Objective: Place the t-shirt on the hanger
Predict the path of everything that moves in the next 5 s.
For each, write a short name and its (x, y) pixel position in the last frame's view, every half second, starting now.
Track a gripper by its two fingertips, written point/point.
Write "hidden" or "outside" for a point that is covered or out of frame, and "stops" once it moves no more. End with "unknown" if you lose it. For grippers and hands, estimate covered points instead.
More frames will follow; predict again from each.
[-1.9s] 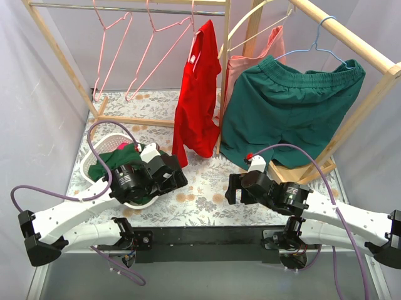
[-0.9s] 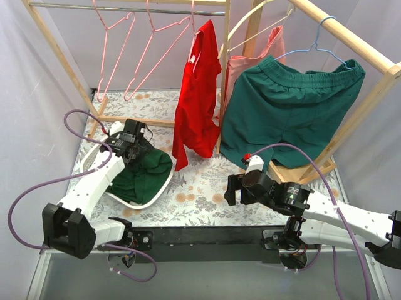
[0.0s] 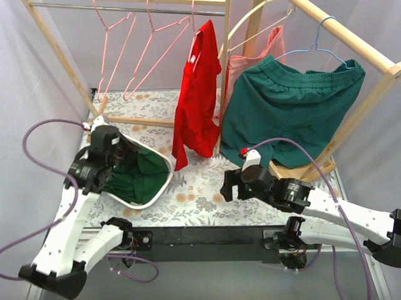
dark green t-shirt: (133, 172) (130, 169) (138, 168) (163, 151) (194, 173) (216, 201) stops
robot's left gripper: (138, 149)/(139, 148) (139, 128)/(140, 127) (143, 125)/(144, 125) (139, 102)/(140, 103) (175, 118)/(175, 118) (190, 176)/(197, 175) (199, 194)/(210, 196) (200, 194)/(206, 195) (191, 189)/(199, 189) (202, 188)/(214, 189) (201, 197)/(204, 198)
robot's right gripper: (221, 190)/(241, 185) (183, 160)/(199, 148) (154, 164)/(162, 157) (180, 122)/(180, 122) (228, 139)/(228, 139) (262, 181)/(262, 181) (256, 192)/(263, 192) (249, 177)/(263, 179) (224, 166)/(237, 166) (239, 189)/(247, 189) (243, 196)/(245, 197)

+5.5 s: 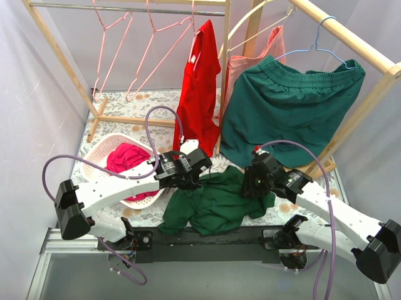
dark green t-shirt: (216, 201) (216, 200) (216, 200) (220, 177) (225, 147) (214, 171) (211, 190) stops
robot's left gripper: (192, 184)/(194, 184) (192, 182)/(194, 182) (195, 179)/(196, 179) (192, 164)/(193, 164) (166, 79)/(168, 79) (179, 116)/(181, 116) (176, 158)/(191, 160) (125, 77)/(158, 76) (112, 46)/(137, 42) (131, 52)/(149, 52) (142, 64)/(152, 64)
robot's right gripper: (240, 191)/(247, 192) (227, 168)/(240, 167) (228, 173)/(243, 172) (239, 157)/(239, 157) (275, 84)/(275, 84) (257, 120)/(257, 120) (246, 188)/(246, 188) (238, 189)/(238, 189) (236, 193)/(236, 193) stops

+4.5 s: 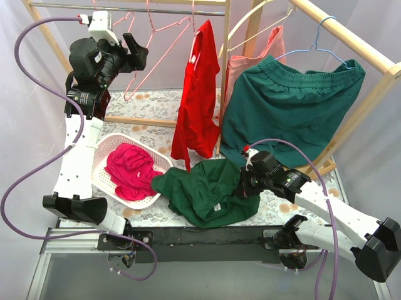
pink wire hanger: (155, 50) (156, 50) (152, 51) (156, 46) (138, 68) (150, 79) (181, 124) (188, 165) (190, 185) (201, 180) (203, 173)
robot's left gripper: (128, 50)/(147, 49) (142, 63)/(151, 63) (147, 65)/(149, 65) (150, 55)/(152, 55) (141, 73)/(143, 73) (123, 95)/(125, 95) (165, 113)/(166, 115) (174, 153)/(175, 154) (168, 188)/(169, 189) (181, 190)/(182, 192) (190, 176)/(191, 177)
robot's right gripper: (236, 192)/(236, 192) (236, 193)/(236, 193) (235, 193)/(235, 193) (235, 193)/(235, 193) (235, 195)/(235, 195) (234, 193)/(234, 193) (238, 191)/(238, 191) (244, 193)/(244, 193) (251, 194)/(251, 194) (252, 182)/(252, 182) (255, 181)/(255, 181)

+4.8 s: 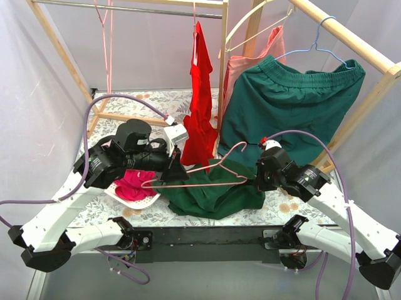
dark green t-shirt: (212, 189) (212, 189) (212, 188) (215, 181) (217, 183) (217, 189) (219, 190) (221, 192) (224, 193) stops
pink wire hanger: (203, 172) (202, 175) (205, 174) (216, 168) (222, 174) (224, 185) (226, 188) (233, 189) (241, 191) (239, 193) (241, 199)
robot's left gripper: (189, 176)/(190, 177) (188, 179)/(189, 180) (191, 179)/(192, 181) (205, 176)/(205, 177) (208, 183)/(209, 184) (213, 187)/(214, 188) (216, 188)/(216, 189) (220, 191)/(221, 192) (233, 194)/(234, 194) (215, 179)/(228, 182) (206, 198)/(220, 202)
robot's right gripper: (256, 183)/(256, 183) (255, 183)/(255, 183) (252, 177)/(252, 177) (246, 146)/(246, 146) (246, 171)/(246, 171) (249, 171)/(258, 171) (253, 174)/(265, 177) (257, 170)/(268, 172) (249, 166)/(255, 166) (251, 168)/(251, 168) (252, 173)/(252, 173)

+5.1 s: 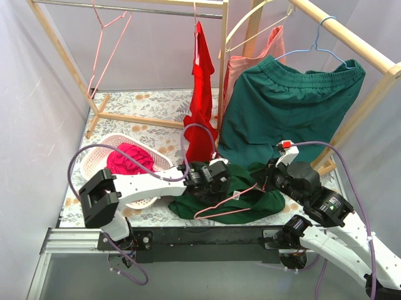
dark green t-shirt: (225, 194) (225, 194) (225, 194) (225, 194) (224, 193) (222, 189) (219, 183) (218, 178) (217, 179) (215, 176) (216, 181)
pink wire hanger: (241, 201) (240, 197) (239, 194) (240, 193) (238, 184) (240, 170) (242, 159) (240, 153) (236, 155) (234, 149) (228, 154)
robot's left gripper: (208, 199)/(222, 204) (207, 197)/(209, 198) (206, 199)/(217, 203) (209, 202)/(211, 203) (207, 192)/(208, 192) (200, 175)/(202, 175) (190, 174)/(191, 174) (200, 164)/(201, 164) (216, 153)/(220, 154) (198, 147)/(209, 152) (193, 175)/(202, 182)
robot's right gripper: (252, 173)/(252, 173) (251, 171)/(251, 171) (250, 167)/(250, 167) (251, 167)/(251, 167) (246, 154)/(246, 154) (252, 135)/(252, 135) (260, 130)/(260, 130) (255, 123)/(255, 123) (241, 130)/(241, 130) (238, 117)/(238, 117) (225, 128)/(225, 128)

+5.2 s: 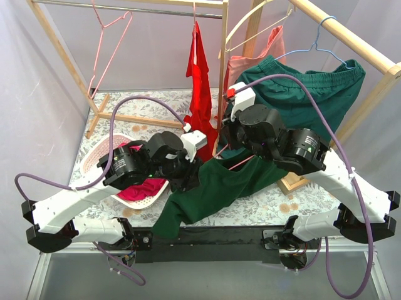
dark green t-shirt: (216, 184) (211, 189) (207, 193) (207, 195) (203, 194) (190, 176) (167, 166) (164, 154) (174, 148) (181, 138) (177, 122)
pink wire hanger: (226, 157) (214, 164) (208, 172) (206, 175) (199, 173) (174, 146) (137, 128) (129, 105) (144, 87) (152, 71) (143, 59)
red t-shirt: (200, 102) (199, 102) (198, 102) (199, 101) (201, 97) (197, 92) (200, 92) (203, 95) (205, 96) stops
robot's left gripper: (194, 179)/(200, 184) (186, 188)/(188, 189) (181, 198)/(182, 199) (178, 202)/(179, 203) (172, 200)/(173, 201) (151, 181)/(152, 182) (118, 172)/(119, 174) (120, 141)/(122, 141) (161, 125)/(163, 125) (154, 103)/(156, 103) (144, 81)/(146, 81)
robot's right gripper: (223, 129)/(223, 129) (209, 143)/(219, 138) (200, 132)/(219, 124) (188, 114)/(208, 108) (215, 105)/(221, 105) (219, 105)/(223, 105) (220, 107)/(224, 106) (222, 111)/(226, 110) (223, 113)/(227, 113) stops

